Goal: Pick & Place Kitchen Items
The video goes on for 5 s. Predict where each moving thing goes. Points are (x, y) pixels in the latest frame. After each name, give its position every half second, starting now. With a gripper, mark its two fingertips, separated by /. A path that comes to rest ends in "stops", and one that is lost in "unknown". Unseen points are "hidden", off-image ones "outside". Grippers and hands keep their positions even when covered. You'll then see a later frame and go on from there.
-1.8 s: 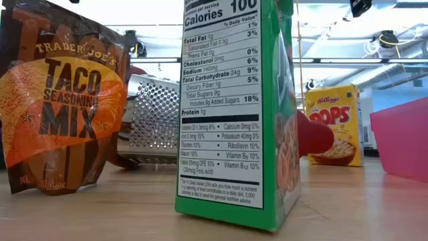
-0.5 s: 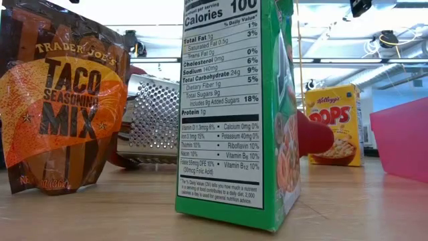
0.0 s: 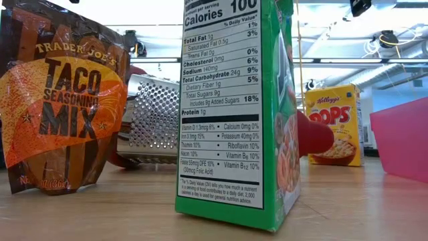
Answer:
robot's left gripper: outside outside outside (144, 3)/(144, 3) (166, 13)/(167, 12) (179, 23)/(179, 22) (186, 34)/(186, 34) (190, 35)/(190, 35) stops
robot's right gripper: outside outside outside (292, 45)/(292, 45) (294, 86)/(294, 86) (293, 110)/(294, 110) (288, 107)/(295, 107) (280, 115)/(289, 114) (272, 117)/(281, 117) (273, 119)/(277, 120) (263, 65)/(266, 69)

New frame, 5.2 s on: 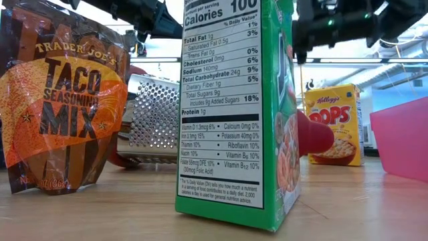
robot's left gripper: (190, 35)/(191, 34) (191, 34)/(196, 22) (206, 36)/(211, 20) (217, 37)/(221, 25) (218, 35)/(219, 30) (193, 39)/(195, 34) (117, 31)/(118, 23) (47, 24)/(44, 10) outside outside outside
robot's right gripper: (262, 40)/(263, 45) (245, 3)/(245, 10) (222, 2)/(223, 8) (217, 2)/(219, 8) (218, 6)/(219, 13) (225, 11)/(226, 21) (230, 15)/(231, 24) stops

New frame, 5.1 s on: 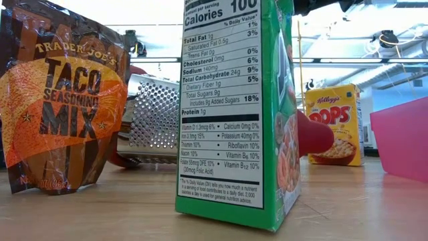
robot's left gripper: (5, 109)/(4, 105) (25, 131)/(23, 126) (36, 126)/(29, 116) (51, 94)/(43, 78) (99, 43)/(103, 30) (122, 60)/(133, 52) (151, 51)/(162, 43) (157, 56)/(167, 49) stops
robot's right gripper: (231, 16)/(232, 25) (231, 16)/(232, 25) (231, 16)/(232, 25) (235, 28)/(236, 36) (260, 83)/(266, 84) (249, 104)/(255, 108) (239, 129)/(245, 132) (235, 136)/(240, 138) (243, 140)/(247, 142) (242, 129)/(247, 131) (239, 139)/(245, 140)

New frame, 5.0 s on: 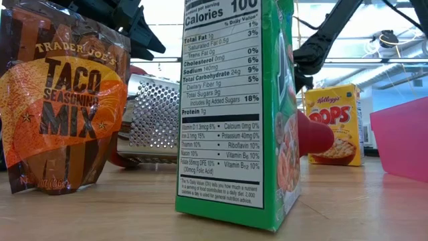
robot's left gripper: (156, 57)/(167, 50) (156, 57)/(167, 50) (161, 53)/(171, 44) (190, 27)/(196, 10) (224, 28)/(234, 14) (239, 24)/(241, 22) (233, 36)/(234, 34) (151, 37)/(152, 35) (43, 61)/(44, 59) outside outside
robot's right gripper: (239, 139)/(245, 140) (237, 139)/(239, 140) (232, 110)/(233, 111) (232, 18)/(232, 20) (229, 4)/(229, 7) (231, 9)/(231, 12) (231, 7)/(231, 12) (237, 18)/(237, 22) (237, 23)/(237, 27) (237, 23)/(237, 27) (238, 30)/(239, 34)

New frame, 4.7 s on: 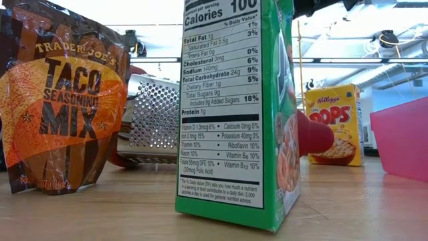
robot's left gripper: outside outside (76, 56)/(83, 45) (135, 47)/(143, 40) (164, 49)/(171, 41) (167, 50)/(173, 43) (167, 49)/(174, 42) (168, 50)/(174, 42) (169, 52)/(175, 44) stops
robot's right gripper: (237, 23)/(237, 27) (239, 35)/(239, 39) (229, 80)/(230, 83) (217, 117)/(218, 117) (219, 141)/(221, 139) (215, 136)/(217, 134) (217, 148)/(219, 143) (215, 147)/(217, 142) (213, 146)/(214, 140) (230, 131)/(233, 128) (245, 139)/(249, 138)

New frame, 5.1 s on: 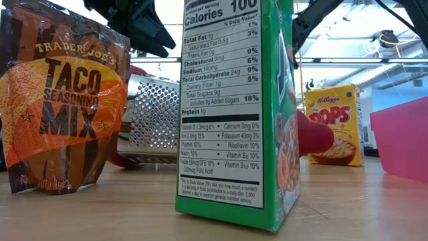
robot's left gripper: (170, 55)/(176, 47) (171, 55)/(177, 46) (172, 53)/(178, 44) (188, 26)/(194, 13) (212, 8)/outside (221, 8)/outside (223, 2)/outside outside (192, 4)/(193, 1) (106, 37)/(106, 33) (25, 61)/(25, 57)
robot's right gripper: (248, 143)/(252, 142) (251, 154)/(256, 152) (249, 146)/(250, 145) (227, 56)/(228, 58) (220, 4)/(220, 8) (221, 3)/(221, 6) (223, 7)/(222, 11) (227, 12)/(225, 17) (230, 25)/(230, 30) (237, 43)/(237, 47) (241, 57)/(241, 60)

